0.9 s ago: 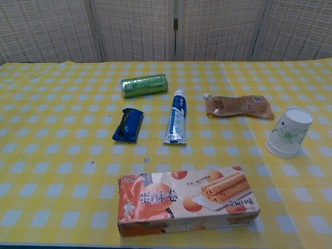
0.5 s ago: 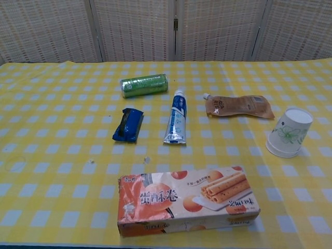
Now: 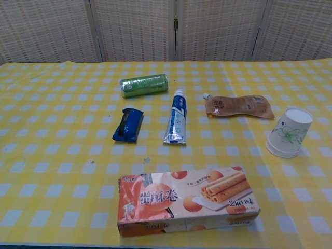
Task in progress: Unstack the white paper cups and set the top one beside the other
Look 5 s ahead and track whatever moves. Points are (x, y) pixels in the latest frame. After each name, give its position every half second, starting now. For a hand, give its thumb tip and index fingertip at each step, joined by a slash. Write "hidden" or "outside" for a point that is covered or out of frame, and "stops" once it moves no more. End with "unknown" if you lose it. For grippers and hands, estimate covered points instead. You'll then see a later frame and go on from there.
white paper cup with green flower print: (289, 132) (289, 132) (289, 132) (289, 132) (289, 132) (291, 128) (303, 105) (285, 99) (261, 126) (259, 136) (258, 135)
five-fingered robot hand: outside (328, 130)/(297, 85) (313, 129)/(287, 102) (308, 128)/(286, 106) (305, 126)/(286, 107) (306, 121)/(288, 105) (321, 97)/(301, 79) (305, 91)/(284, 73) (276, 119)/(258, 102) (273, 130)/(256, 113) (271, 129)/(254, 112)

